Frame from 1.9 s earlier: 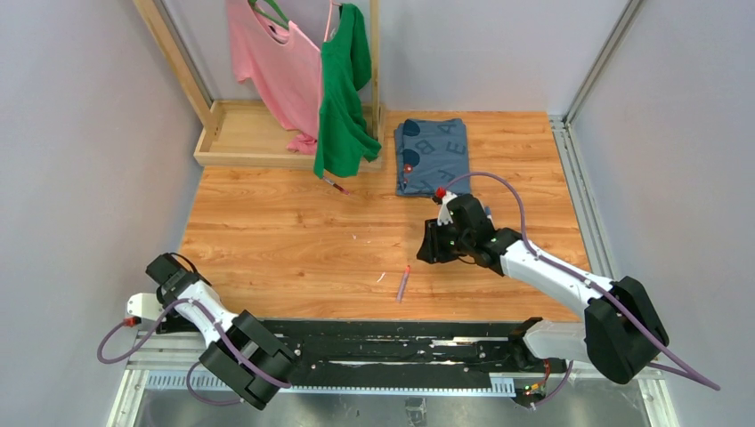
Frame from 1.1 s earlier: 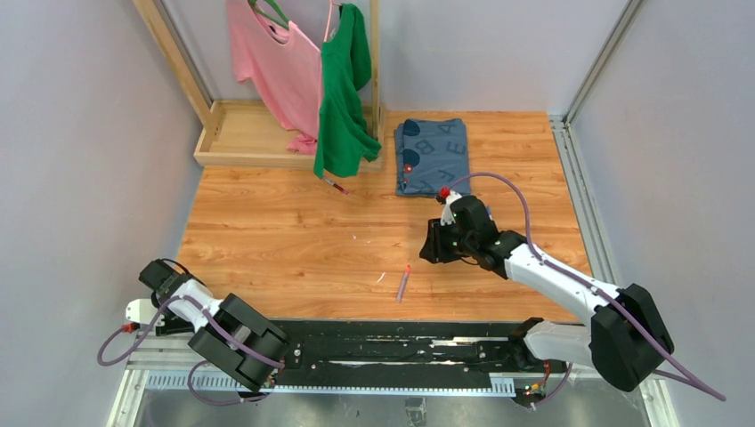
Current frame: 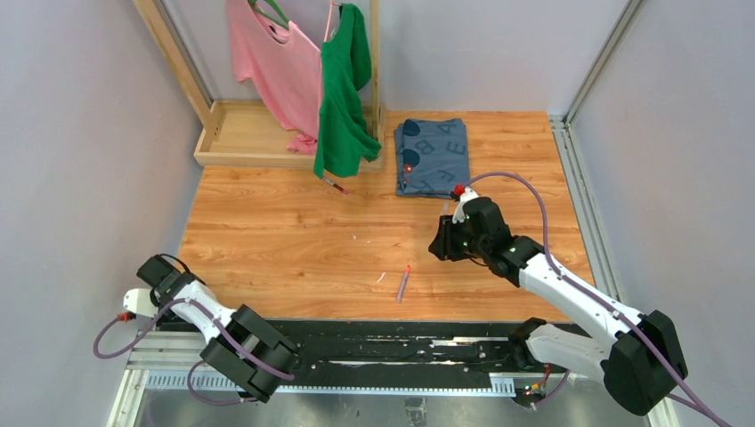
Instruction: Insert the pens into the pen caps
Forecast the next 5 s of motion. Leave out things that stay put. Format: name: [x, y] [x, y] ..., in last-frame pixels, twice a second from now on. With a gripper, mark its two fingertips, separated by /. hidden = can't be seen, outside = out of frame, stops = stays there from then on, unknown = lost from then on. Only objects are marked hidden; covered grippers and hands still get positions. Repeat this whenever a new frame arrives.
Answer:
robot's left gripper: [192, 317]/[192, 316] [229, 252]/[229, 250] [320, 237]/[320, 236] [351, 244]/[352, 242] [359, 249]/[360, 249] [367, 262]/[368, 262] [378, 270]/[380, 272] [388, 278]/[389, 279] [389, 276]/[390, 278] [384, 269]/[393, 278] [397, 275]/[412, 284]
robot's right gripper: [431, 247]/[439, 246] [427, 250]/[437, 248] [391, 249]/[401, 244] [364, 251]/[374, 244] [388, 259]/[398, 255] [405, 265]/[417, 263] [391, 258]/[398, 255] [389, 273]/[396, 271] [387, 273]/[392, 272] [390, 271]/[391, 270] [441, 246]/[442, 246]

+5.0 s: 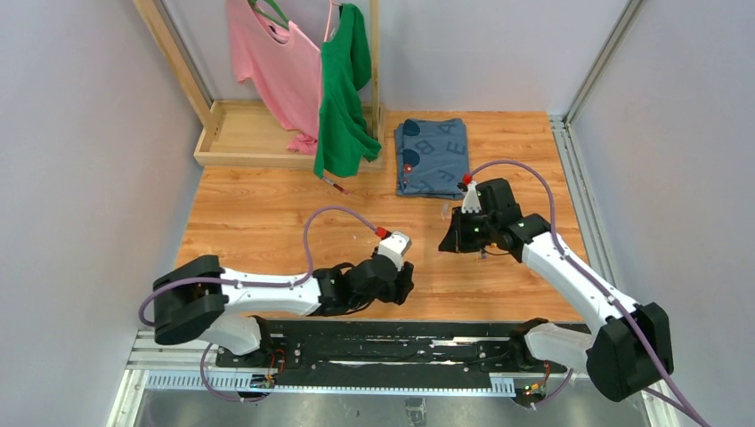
robot's left gripper: [399, 275]/[414, 284] [400, 279]/[412, 284] [401, 285]/[404, 287] [391, 289]/[391, 289] [403, 288]/[403, 288] stops
robot's right gripper: [442, 247]/[443, 247] [452, 251]/[454, 251] [452, 252]/[453, 252] [445, 256]/[446, 256] [437, 258]/[438, 258] [431, 259]/[432, 259] [429, 260]/[430, 260] [430, 260]/[431, 260] [428, 263]/[429, 263] [422, 267]/[423, 267] [420, 271]/[421, 271]

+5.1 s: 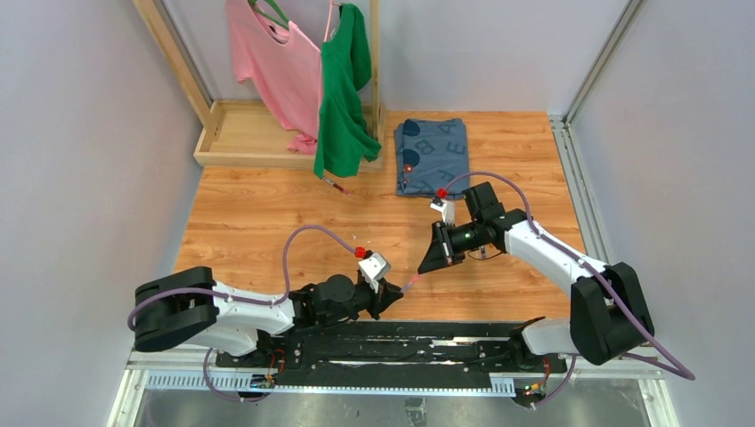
purple pen with orange tip: [408, 285] [407, 291] [410, 293] [410, 294] [408, 294] [402, 294] [398, 296] [395, 298] [394, 300] [394, 302] [401, 296]
robot's left gripper: [403, 291]/[403, 291] [405, 295]/[405, 295] [407, 294]/[410, 297] [410, 294]/[413, 297] [412, 296]/[412, 297] [406, 298]/[406, 299] [399, 300]/[400, 301] [397, 301]/[398, 302] stops
robot's right gripper: [420, 271]/[421, 270] [418, 276]/[419, 276] [419, 277]/[420, 277] [419, 279]/[420, 278] [417, 279]/[418, 279] [412, 282]/[413, 282] [407, 287]/[408, 286] [405, 289]/[406, 289] [405, 293]/[405, 292] stops

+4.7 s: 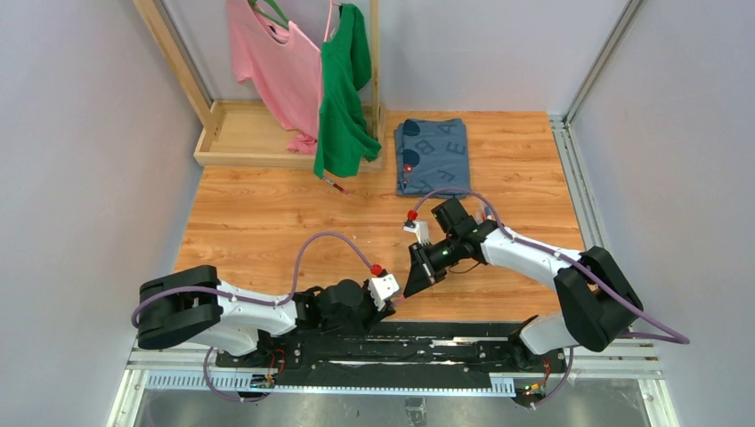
purple pen with orange tip: [394, 302] [404, 292] [422, 280] [470, 255] [477, 246] [480, 244] [480, 244] [480, 244] [480, 244] hidden hidden
robot's left gripper: [396, 305]/[397, 306] [398, 307]/[398, 308] [396, 255]/[414, 277] [347, 233]/[374, 244] [325, 228]/[351, 226] [318, 207]/[344, 203] [333, 177]/[348, 175] [330, 175]/[344, 174] [319, 179]/[334, 178] [318, 182]/[329, 181] [319, 184]/[322, 183]
robot's right gripper: [405, 295]/[405, 295] [407, 298]/[407, 298] [434, 265]/[435, 264] [476, 251]/[477, 251] [484, 246]/[488, 247] [474, 245]/[487, 247] [467, 239]/[478, 239] stops

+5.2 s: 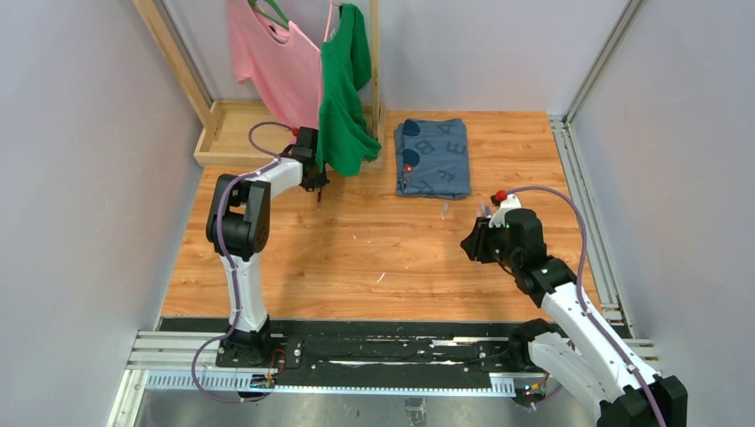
red pen: [320, 193] [340, 238] [362, 260] [364, 252] [374, 257] [395, 274] [410, 294] [415, 304] [418, 311] [419, 308] [390, 271]
robot's left gripper: [320, 185]/[320, 185] [327, 225]/[327, 225] [362, 248]/[362, 248] [364, 241]/[364, 241] [360, 242]/[362, 240] [347, 228]/[367, 233] [383, 263]/[394, 288] [402, 290]/[406, 316] [416, 305]/[416, 314] [415, 306]/[416, 309] [390, 266]/[392, 268]
robot's right gripper: [463, 242]/[472, 242] [444, 246]/[452, 245] [406, 260]/[414, 257] [366, 262]/[374, 256] [369, 261]/[370, 260] [400, 262]/[401, 262] [415, 307]/[416, 306] [414, 313]/[414, 313] [415, 315]/[416, 315] [415, 304]/[416, 304] [431, 252]/[446, 248]

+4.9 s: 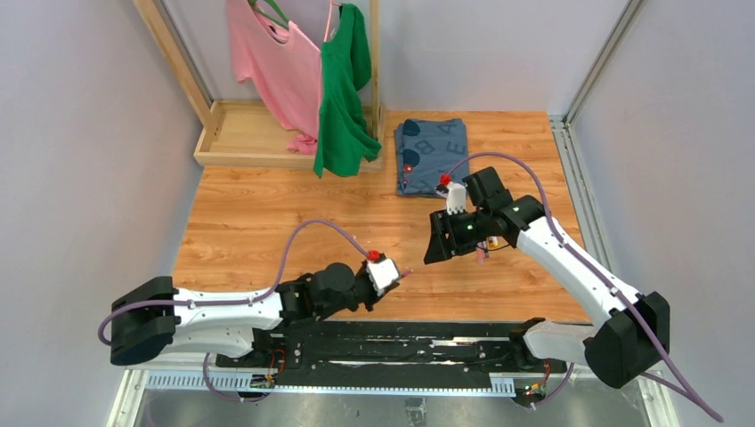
red pen: [399, 278] [354, 240] [346, 231] stops
clear pen cap: hidden hidden [445, 210] [445, 210] [445, 210] [445, 210] [445, 212] hidden hidden hidden [415, 276]
robot's left gripper: [398, 279]/[399, 282] [352, 235]/[354, 236] stops
robot's right gripper: [426, 260]/[439, 256] [440, 233]/[455, 231] [436, 206]/[448, 205] [444, 201]/[455, 199] [439, 202]/[449, 198] [443, 208]/[452, 204] [451, 213]/[452, 212] [447, 214]/[448, 214] [421, 276]/[422, 275] [409, 279]/[418, 275] [413, 273]/[415, 272]

